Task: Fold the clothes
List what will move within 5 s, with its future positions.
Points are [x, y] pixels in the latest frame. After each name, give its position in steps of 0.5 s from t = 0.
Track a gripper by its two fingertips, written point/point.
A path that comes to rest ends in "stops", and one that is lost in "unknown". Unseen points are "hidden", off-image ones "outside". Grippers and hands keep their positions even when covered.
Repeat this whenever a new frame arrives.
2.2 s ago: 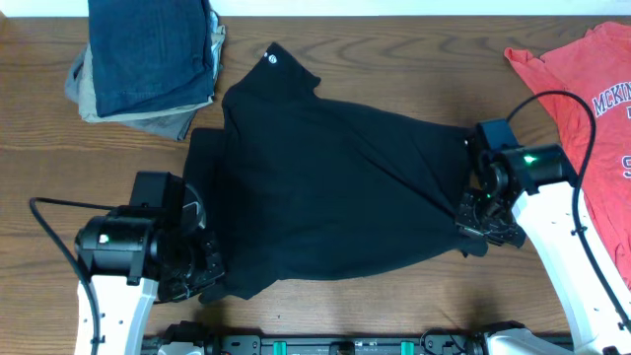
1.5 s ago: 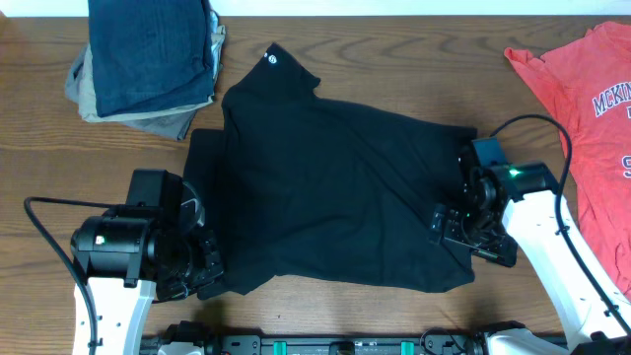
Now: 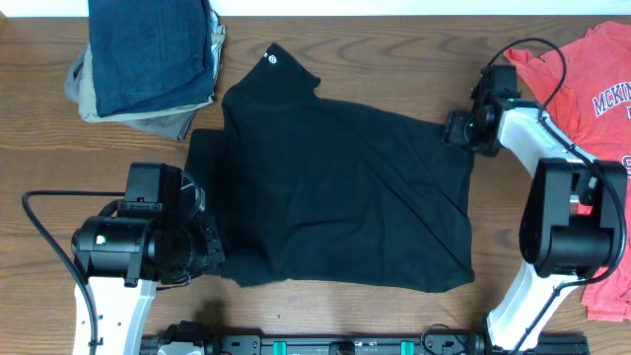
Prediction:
black t-shirt: [325, 192] [325, 192] [325, 192] [330, 190] [343, 183] [358, 177] [375, 172] stops
robot's left gripper: [221, 252]/[223, 252] [220, 248]/[224, 247] [219, 248]/[226, 245] [219, 247]/[226, 244] [219, 245]/[226, 243] [220, 237]/[226, 235] [214, 237]/[235, 229] [210, 246]/[250, 229] [234, 250]/[272, 240] [242, 254]/[275, 245] [261, 262]/[264, 261]
robot's right gripper: [447, 134]/[473, 143] [452, 129]/[466, 133] [450, 130]/[458, 132] [458, 123]/[458, 123] [473, 113]/[473, 113] [522, 89]/[522, 89] [555, 57]/[601, 84] [547, 73]/[593, 107] [534, 118]/[587, 153] [491, 188]/[543, 217] [467, 233]/[512, 265]

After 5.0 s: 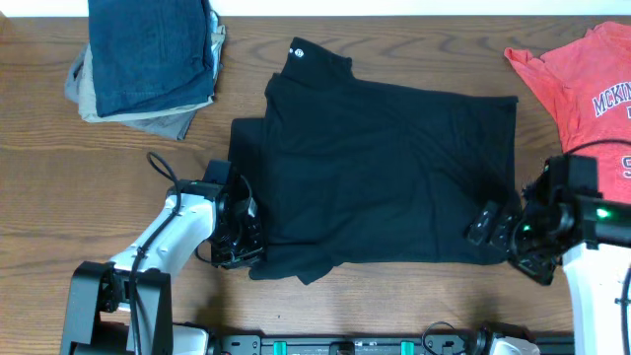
black t-shirt: [375, 172] [375, 172] [375, 172] [375, 172] [374, 173] [374, 174] [374, 176] [377, 176] [377, 157] [377, 153] [377, 152]
robot's left gripper: [261, 262]/[264, 261] [262, 261]/[263, 261] [262, 261]/[263, 261] [262, 261]/[263, 261] [262, 261]/[263, 261] [262, 260]/[263, 260] [257, 262]/[258, 262] [259, 232]/[260, 231] [254, 176]/[255, 176] [258, 152]/[259, 152] [253, 142]/[254, 142]
robot's right gripper: [467, 233]/[512, 265] [505, 236]/[540, 281] [512, 239]/[538, 276] [511, 243]/[533, 275] [510, 244]/[526, 267] [511, 247]/[513, 250] [517, 267]/[517, 267] [528, 259]/[528, 259] [533, 224]/[533, 224] [538, 188]/[539, 189] [537, 173]/[537, 173]

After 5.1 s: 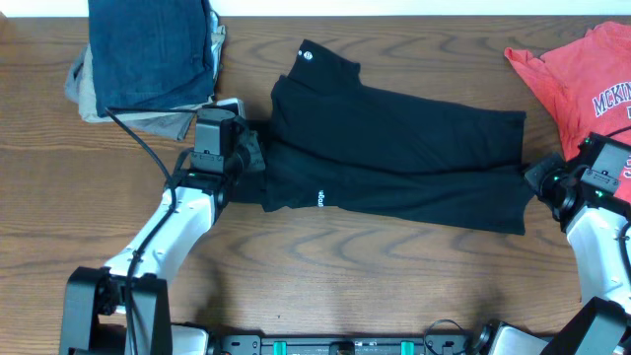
black t-shirt: [377, 152] [377, 152] [377, 152] [377, 152] [370, 157] [360, 163] stops
robot's left gripper: [252, 137]/[254, 137] [246, 139]/[259, 137] [272, 170]/[284, 169] [293, 197]/[297, 197] [271, 201]/[272, 201] [248, 218]/[249, 218] [237, 196]/[241, 194] [265, 201]/[291, 189] [273, 196]/[289, 187] [280, 193]/[283, 191] [284, 171]/[287, 169]
robot's right gripper: [537, 171]/[537, 171] [523, 154]/[555, 190] [508, 175]/[516, 182] [480, 199]/[480, 199] [478, 214]/[478, 214] [489, 228]/[489, 228] [505, 220]/[506, 221] [452, 197]/[473, 216] stops

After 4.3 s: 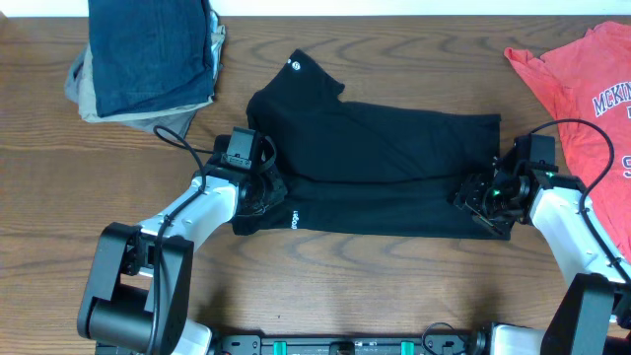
robot's left gripper: [279, 193]/[284, 191] [282, 180]/[285, 179] [280, 160]/[283, 159] [270, 149]/[294, 137] [277, 166]/[301, 156] [303, 165]/[310, 163] [298, 161]/[298, 160] [299, 168]/[300, 168] [307, 157]/[308, 157] [312, 139]/[313, 139] [281, 151]/[283, 151]

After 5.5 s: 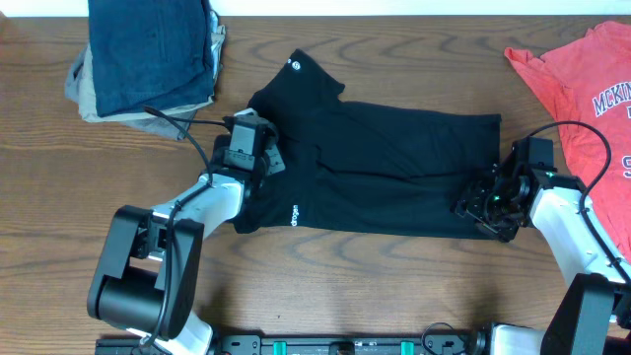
black t-shirt: [357, 164] [357, 164] [356, 165] [356, 165] [349, 169] [340, 175] [340, 175] [340, 175] [340, 175] [336, 186] [333, 194]
robot's left gripper: [264, 149]/[266, 148] [248, 151]/[252, 150] [231, 167]/[246, 161] [259, 192]/[262, 191] [246, 212]/[246, 211] [232, 224]/[232, 224] [223, 203]/[224, 202] [239, 201]/[240, 201] [246, 213]/[247, 212] [247, 241]/[247, 240] [234, 251]/[235, 250]
robot's right gripper: [453, 208]/[478, 226] [452, 210]/[478, 228] [453, 207]/[478, 224] [465, 212]/[465, 212] [459, 225]/[459, 225] [468, 243]/[468, 243] [482, 228]/[483, 229] [447, 206]/[450, 208] [444, 213]/[444, 214] [443, 221]/[443, 221] [470, 245]/[470, 245]

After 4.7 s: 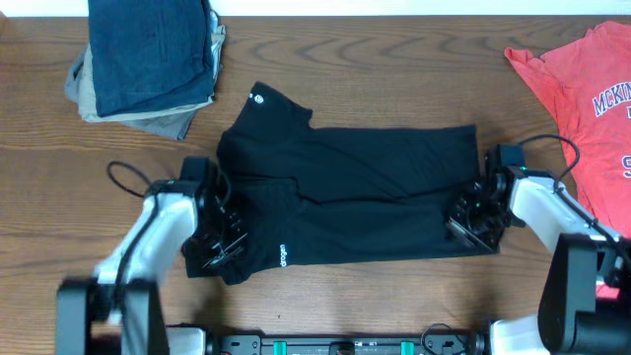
robot's left gripper: [241, 253]/[242, 253] [226, 235]/[235, 229] [211, 140]/[254, 128] [230, 99]/[268, 94] [227, 105]/[264, 103] [234, 109]/[268, 110] [250, 114]/[251, 114] [247, 116]/[248, 116] stops
robot's right gripper: [453, 242]/[453, 242] [471, 227]/[485, 236] [459, 207]/[496, 229] [455, 208]/[494, 229] [455, 204]/[495, 224] [455, 203]/[495, 224] [456, 199]/[495, 218] [470, 163]/[507, 179] [470, 115]/[507, 127] [448, 130]/[482, 137] [455, 130]/[471, 133]

